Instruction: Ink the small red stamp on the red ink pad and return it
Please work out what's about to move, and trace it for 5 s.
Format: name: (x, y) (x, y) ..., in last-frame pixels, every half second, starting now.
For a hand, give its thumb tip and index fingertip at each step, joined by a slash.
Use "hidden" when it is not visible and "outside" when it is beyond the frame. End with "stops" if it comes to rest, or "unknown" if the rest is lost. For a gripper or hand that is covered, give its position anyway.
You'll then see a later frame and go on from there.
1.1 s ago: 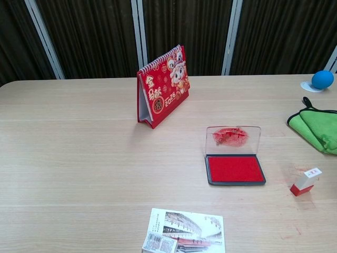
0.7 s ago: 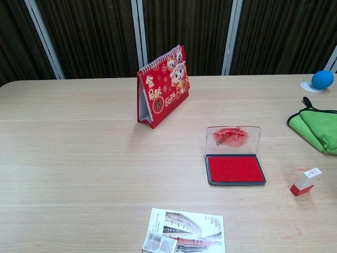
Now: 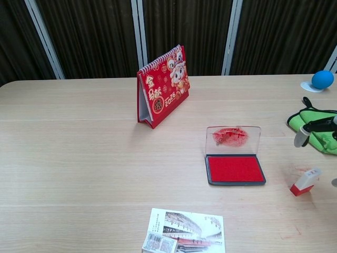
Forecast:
small white and red stamp: (305, 182) (305, 182) (305, 182) (300, 178) (287, 168) (264, 154) (249, 152) (240, 155) (240, 160) (241, 163) (248, 152)
right robot hand: (332, 182)/(298, 145) (322, 185)/(296, 160) (316, 183)/(298, 167) (307, 178)/(297, 167) (293, 168)/(288, 159) (267, 152)/(264, 144) (250, 149)/(247, 141) (240, 151)/(238, 143) (240, 158)/(238, 150) (241, 161)/(239, 154) (249, 149)/(247, 141)

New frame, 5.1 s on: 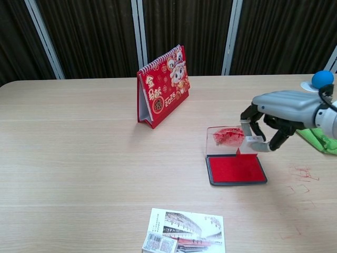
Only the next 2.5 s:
small white and red stamp: (249, 149) (287, 154) (296, 164) (298, 167) (301, 168) (301, 168)
right robot hand: (251, 145)/(249, 138) (291, 151)/(287, 144) (299, 161)/(296, 154) (302, 165)/(299, 157) (305, 168)/(300, 159) (309, 166)/(299, 153)

